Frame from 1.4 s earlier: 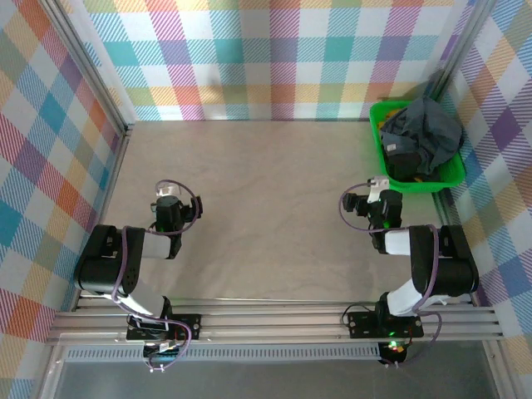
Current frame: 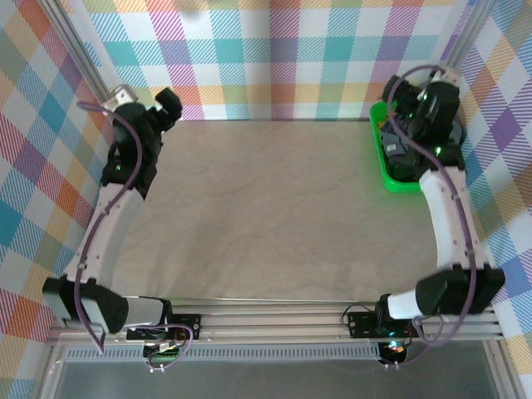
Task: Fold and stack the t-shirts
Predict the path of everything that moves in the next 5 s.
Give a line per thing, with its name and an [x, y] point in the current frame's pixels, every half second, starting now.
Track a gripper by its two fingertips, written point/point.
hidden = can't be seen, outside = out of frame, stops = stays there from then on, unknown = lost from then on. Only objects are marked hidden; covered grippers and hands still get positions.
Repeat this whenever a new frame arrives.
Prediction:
gray-blue t-shirt: [424, 131] [419, 126] [413, 121] [402, 113] [338, 139] [253, 212] [252, 216] [252, 216] [253, 214] [261, 207] [280, 192]
robot's left gripper: [143, 116]/[169, 96] [226, 119]/[247, 106] [223, 128]/[238, 119] [222, 132]/[236, 122] [201, 144]/[219, 134] [181, 167]/[201, 155] [186, 212]/[203, 198] [179, 204]/[198, 190] [180, 193]/[196, 181] [190, 186]/[191, 185] [183, 125]/[184, 125]
robot's right gripper: [396, 82]/[427, 97] [410, 111]/[431, 127] [416, 122]/[416, 122] [417, 57]/[418, 58] [320, 62]/[320, 62] [234, 174]/[249, 172] [280, 172]/[292, 175] [259, 174]/[270, 177] [270, 172]/[270, 172] [282, 143]/[282, 143] [311, 122]/[311, 122]

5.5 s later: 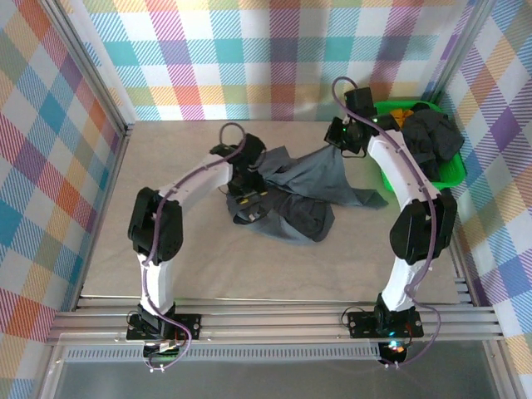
gray-blue t-shirt: [301, 193] [300, 195] [303, 190] [312, 172] [300, 149] [276, 131] [270, 140] [256, 168] [238, 188] [241, 196] [262, 193]
robot's left gripper: [245, 198]/[259, 192] [240, 177]/[253, 176] [239, 182]/[240, 182] [230, 131]/[231, 131] [198, 97]/[199, 96] [137, 82]/[138, 82] [101, 27]/[102, 26] [184, 105]/[200, 90] [168, 184]/[182, 173] [166, 216]/[179, 207] [219, 235]/[235, 226]
robot's right gripper: [333, 139]/[334, 139] [344, 147]/[344, 147] [346, 140]/[346, 140] [376, 105]/[377, 105] [397, 83]/[398, 84] [437, 77]/[438, 77] [454, 42]/[454, 42] [368, 79]/[378, 91] [338, 159]/[348, 169] [280, 225]/[291, 231] [332, 200]/[342, 208]

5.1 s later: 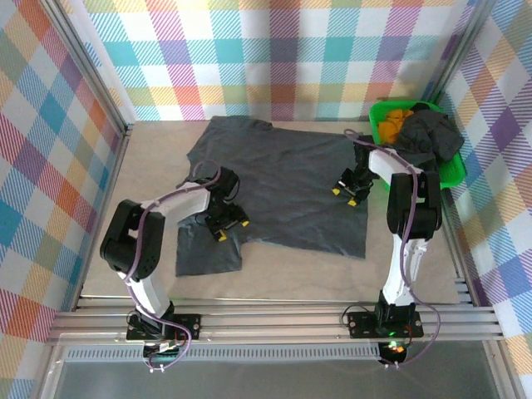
gray-blue t-shirt: [266, 192] [266, 192] [266, 192] [265, 194] [263, 201] [265, 207] [270, 212] [275, 198] [274, 191] stops
robot's left gripper: [225, 236]/[242, 225] [176, 263]/[193, 250] [184, 273]/[193, 266] [188, 270]/[188, 270] [186, 278]/[186, 278] [185, 283]/[186, 282] [192, 262]/[192, 262] [206, 196]/[207, 196] [202, 176]/[203, 175] [199, 173]/[200, 172] [205, 165]/[205, 164]
robot's right gripper: [337, 194]/[348, 202] [328, 198]/[341, 207] [332, 234]/[345, 245] [356, 254]/[365, 266] [358, 256]/[361, 263] [366, 263]/[366, 263] [369, 271]/[369, 271] [367, 240]/[367, 240] [367, 219]/[367, 219] [366, 211]/[366, 211] [365, 208]/[365, 208]

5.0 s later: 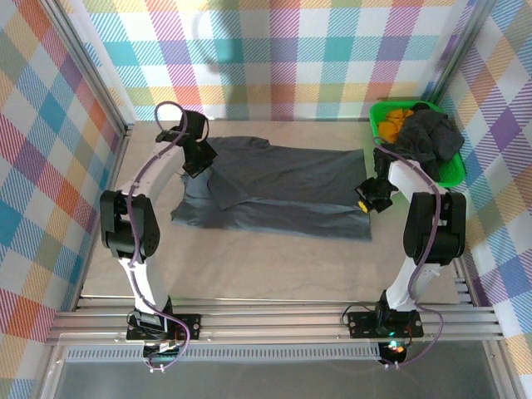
gray-blue t-shirt: [274, 188] [274, 188] [272, 191] [265, 200] [259, 209] stops
robot's left gripper: [205, 165]/[205, 164] [195, 172]/[208, 162] [191, 211]/[193, 210] [174, 247]/[176, 244] [188, 240]/[195, 226] [209, 246]/[213, 236] [212, 227]/[215, 222] [218, 219]/[218, 219] [241, 200]/[242, 200] [221, 198]/[231, 193] [190, 239]/[193, 237]
robot's right gripper: [365, 208]/[365, 208] [361, 198]/[370, 208] [350, 228]/[354, 232] [344, 234]/[351, 238] [320, 210]/[333, 217] [306, 197]/[317, 204] [306, 197]/[317, 204] [306, 197]/[317, 204] [307, 198]/[317, 206] [314, 208]/[324, 215] [330, 231]/[338, 234]

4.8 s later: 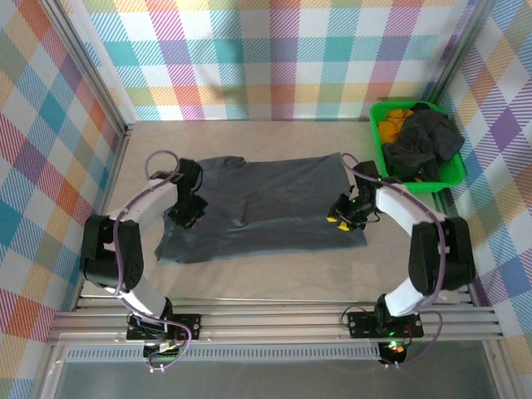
gray-blue t-shirt: [259, 209] [258, 218] [258, 222] [258, 225] [258, 225] [259, 226] [262, 231] [263, 239] stops
robot's left gripper: [195, 222]/[197, 220] [188, 247]/[191, 244] [180, 199]/[189, 190] [180, 173]/[191, 165] [189, 179]/[200, 173] [194, 177]/[194, 177] [185, 177]/[186, 177] [183, 233]/[183, 232] [186, 208]/[196, 199] [189, 209]/[195, 204] [190, 219]/[198, 213]
robot's right gripper: [330, 220]/[337, 225] [329, 247]/[338, 250] [329, 203]/[342, 209] [332, 174]/[347, 179] [336, 169]/[348, 173] [343, 169]/[343, 169] [343, 166]/[343, 166] [349, 204]/[349, 204] [349, 207]/[357, 210] [347, 199]/[356, 202] [346, 199]/[355, 202]

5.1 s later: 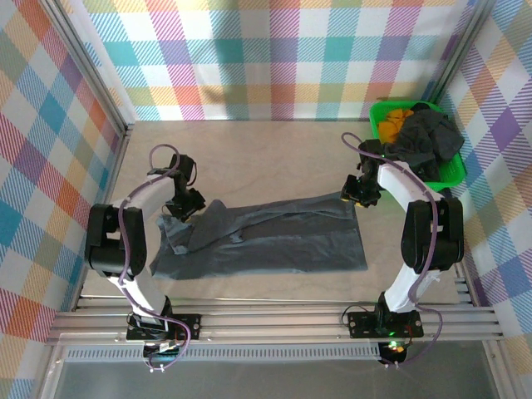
robot's right gripper: [346, 199]/[355, 202] [346, 199]/[355, 202] [346, 199]/[355, 202] [344, 199]/[353, 203] [344, 199]/[353, 203] [343, 199]/[353, 203] [343, 199]/[352, 203] [342, 199]/[352, 203] [342, 199]/[352, 203] [347, 209]/[355, 213] [347, 213]/[353, 217]

